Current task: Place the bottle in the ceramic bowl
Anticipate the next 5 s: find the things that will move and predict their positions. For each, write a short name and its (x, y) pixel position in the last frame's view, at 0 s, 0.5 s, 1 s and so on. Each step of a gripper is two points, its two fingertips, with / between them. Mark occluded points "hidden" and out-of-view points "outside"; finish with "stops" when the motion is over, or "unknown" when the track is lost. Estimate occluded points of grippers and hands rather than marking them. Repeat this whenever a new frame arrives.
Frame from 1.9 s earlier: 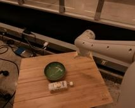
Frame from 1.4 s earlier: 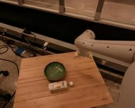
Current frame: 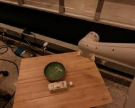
robot's right gripper: (78, 56)/(92, 60) (78, 56)/(92, 60) (80, 63)/(87, 51) (85, 64)/(81, 50) (86, 63)/(80, 51) (85, 66)/(76, 54) (83, 77)/(77, 63) (85, 82)/(81, 68) (84, 82)/(80, 68) (87, 89)/(83, 75) (84, 106)/(78, 88)

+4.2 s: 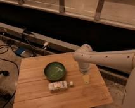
robot's right gripper: (86, 83)/(82, 70) (87, 96)/(82, 81) outside/(74, 91) (72, 104)/(65, 87) (71, 103)/(64, 86) (63, 100)/(54, 84) (53, 97)/(44, 82) (54, 90)/(45, 76) (60, 90)/(52, 76) (62, 90)/(55, 77) (62, 90)/(55, 77)

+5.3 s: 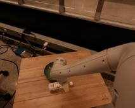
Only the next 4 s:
small plastic bottle with white cap: (60, 86) (60, 86) (60, 86) (59, 87) (60, 88) (63, 84) (56, 77) (50, 69) (49, 65)
robot's right gripper: (66, 90)/(59, 76) (69, 92)/(63, 78) (66, 95)/(60, 81) (62, 94)/(58, 84) (59, 90)/(58, 87) (63, 83)/(62, 82) (55, 77)/(55, 77) (49, 69)/(49, 68) (50, 67)/(47, 64)

